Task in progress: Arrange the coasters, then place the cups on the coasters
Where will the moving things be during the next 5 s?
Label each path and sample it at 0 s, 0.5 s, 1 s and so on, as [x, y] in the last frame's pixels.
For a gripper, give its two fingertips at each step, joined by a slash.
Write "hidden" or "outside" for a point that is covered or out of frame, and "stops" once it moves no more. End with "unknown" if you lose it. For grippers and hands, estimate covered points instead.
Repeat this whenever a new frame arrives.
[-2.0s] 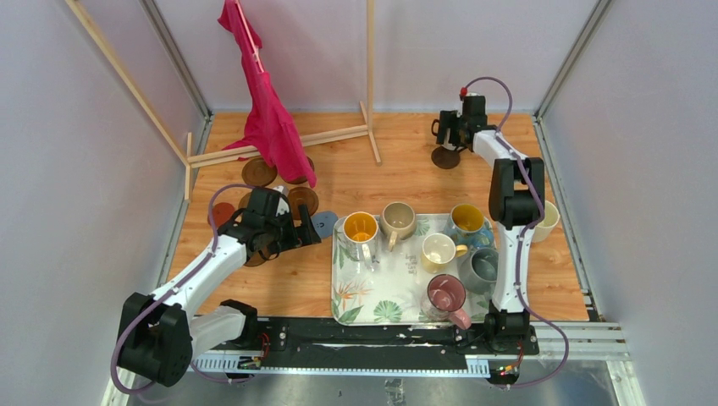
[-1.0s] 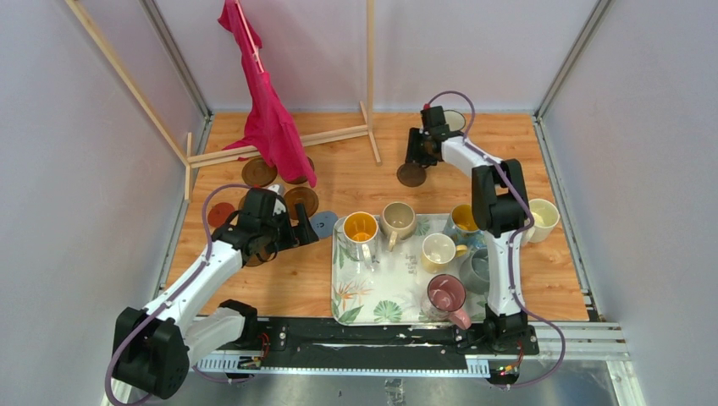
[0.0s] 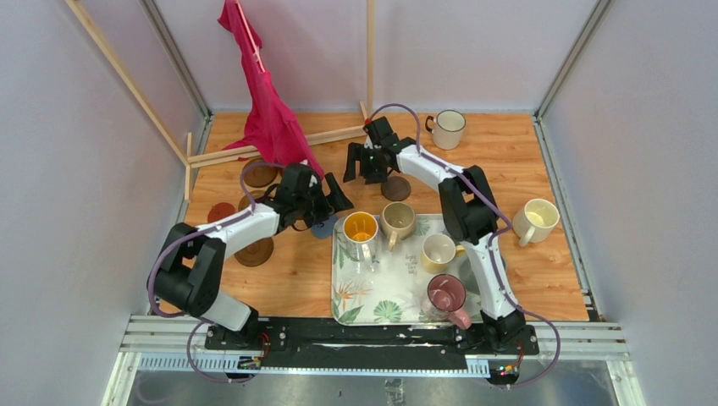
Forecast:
small dark brown coaster: [395, 188] [395, 188] [395, 188] [395, 188] [395, 188] [394, 188] [384, 189] [369, 193] [356, 199] [352, 204] [350, 210]
blue-grey coaster: [323, 224] [323, 224] hidden hidden [323, 225] [319, 228] [311, 232] hidden [296, 234] [297, 236] [299, 240]
leaf-patterned tray: [414, 269] [415, 269] [436, 265] [442, 262] stops
white mug with orange interior: [360, 237] [366, 241] [403, 243] [412, 241] stops
beige mug: [397, 222] [398, 222] [422, 219] [430, 216] stops
small yellow mug: [440, 252] [441, 252] [460, 250] [467, 249] stops
pink mug: [445, 298] [446, 298] [462, 295] stops
grey-green mug: [482, 270] [484, 270] [503, 271] [509, 271] stops
robot's left gripper: [329, 218]/[353, 206] [323, 248]/[348, 236] [356, 249]/[382, 240] [353, 230]/[377, 219] [345, 206]/[371, 196] [332, 219]/[358, 208] [317, 234]/[342, 222] [301, 247]/[327, 234] [286, 230]/[312, 215] [287, 221]/[312, 207] [289, 231]/[313, 215]
robot's right gripper: [344, 180]/[365, 183] [354, 181]/[375, 184] [362, 180]/[380, 182] [370, 180]/[389, 181] [389, 177]/[413, 179] [391, 186]/[410, 188] [384, 184]/[400, 185] [362, 185]/[377, 185] [346, 190]/[360, 189] [341, 193]/[356, 192] [335, 198]/[353, 195]

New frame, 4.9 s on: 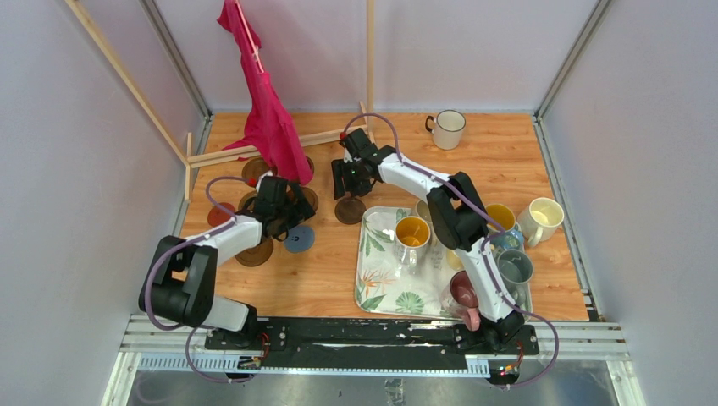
small dark brown coaster: [350, 210] [349, 210] [345, 213] [336, 215] [335, 215] [335, 215] [335, 214] [333, 203] hidden hidden hidden
robot's left gripper: [288, 227]/[313, 212] [286, 238]/[312, 222] [284, 233]/[310, 217] [280, 233]/[307, 217] [273, 231]/[300, 215] [267, 232]/[295, 216] stops
robot's right gripper: [335, 198]/[351, 196] [343, 201]/[360, 198] [348, 208]/[362, 206] [339, 225]/[353, 221] [341, 222]/[355, 217] [339, 241]/[351, 235] [338, 225]/[348, 222] [339, 217]/[349, 214] [310, 222]/[319, 219] [319, 210]/[328, 207] [328, 207]/[337, 205]

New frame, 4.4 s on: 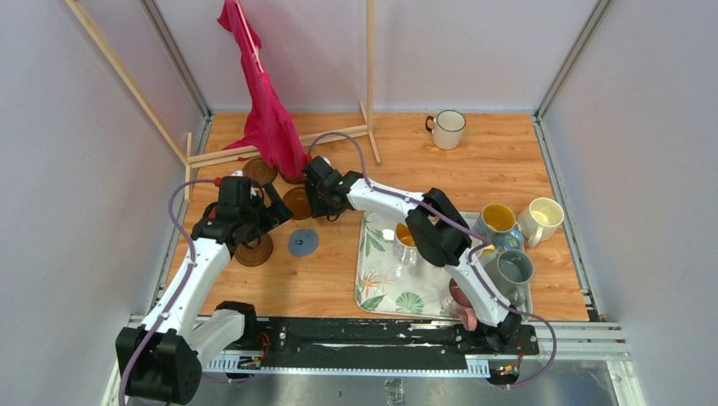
white mug with orange interior: [412, 241] [412, 241] [412, 241] [412, 241] [412, 241] [412, 241] [412, 241] [411, 240] [411, 238] [397, 236] [354, 222]
robot's left gripper: [264, 230]/[291, 213] [264, 230]/[291, 213] [265, 226]/[292, 211] [272, 225]/[300, 214] [299, 223]/[328, 222] [313, 228]/[342, 233] [367, 249]/[399, 261] [396, 253]/[429, 263] [401, 255]/[412, 259] [390, 255]/[397, 257] [368, 242]/[375, 244]
robot's right gripper: [314, 214]/[323, 212] [328, 206]/[337, 204] [324, 198]/[335, 195] [336, 186]/[356, 181] [394, 157]/[423, 158] [425, 157]/[455, 161] [433, 158]/[464, 163] stops

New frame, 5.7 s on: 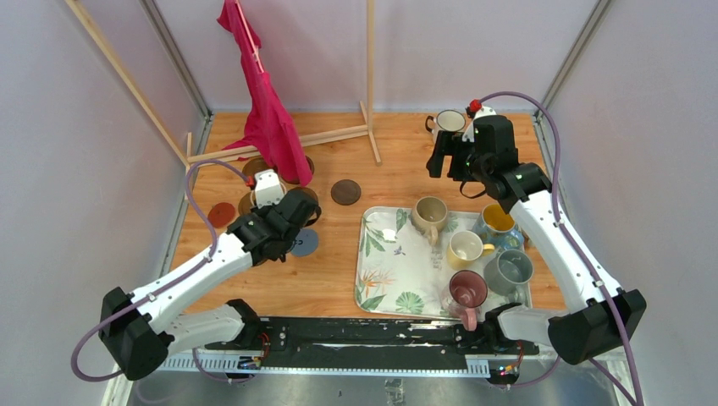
white mug with orange interior: [269, 201] [244, 176] [246, 154] [249, 158] [251, 159] [251, 159] [251, 159] hidden [251, 159] stops
robot's left gripper: [273, 220]/[280, 218] [248, 195]/[253, 192] [252, 163]/[257, 160] [253, 163]/[258, 161] [255, 167]/[260, 165] [254, 170]/[261, 167] [250, 166]/[261, 160] [253, 179]/[268, 171] [292, 207]/[311, 203] [342, 234]/[361, 238] [403, 236]/[424, 243]
robot's right gripper: [429, 164]/[460, 165] [425, 165]/[456, 166] [425, 169]/[455, 170] [425, 169]/[455, 170] [425, 170]/[455, 170] [424, 170]/[454, 171] [424, 170]/[454, 171] [423, 173]/[454, 174] [425, 188]/[456, 189] [434, 205]/[467, 207] [460, 194]/[495, 200]

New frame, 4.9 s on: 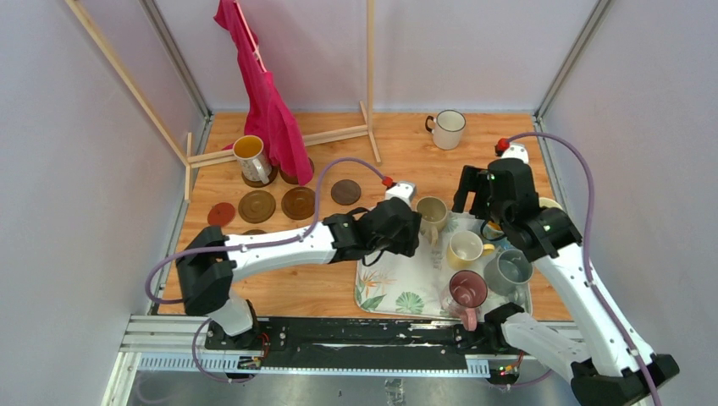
beige mug: [430, 216] [430, 216] hidden hidden hidden hidden hidden [366, 195] hidden [283, 175] hidden
magenta garment: [267, 101] [267, 101] [267, 101] [267, 101] [267, 101] [267, 101] [267, 101] [267, 101] [267, 101] [266, 98] [261, 87]
robot's left gripper: [398, 236]/[418, 242] [416, 236]/[437, 242] [413, 237]/[433, 243] [410, 234]/[421, 238] [415, 232]/[419, 234] [413, 232]/[417, 234] [393, 229]/[398, 231] [342, 204]/[347, 205] [299, 210]/[304, 209] [287, 190]/[292, 189] [295, 175]/[299, 174]
robot's right gripper: [457, 196]/[491, 201] [470, 192]/[506, 198] [471, 192]/[508, 199] [470, 192]/[507, 199] [470, 193]/[506, 199] [467, 194]/[504, 200] [465, 193]/[501, 199] [461, 192]/[497, 197] stops

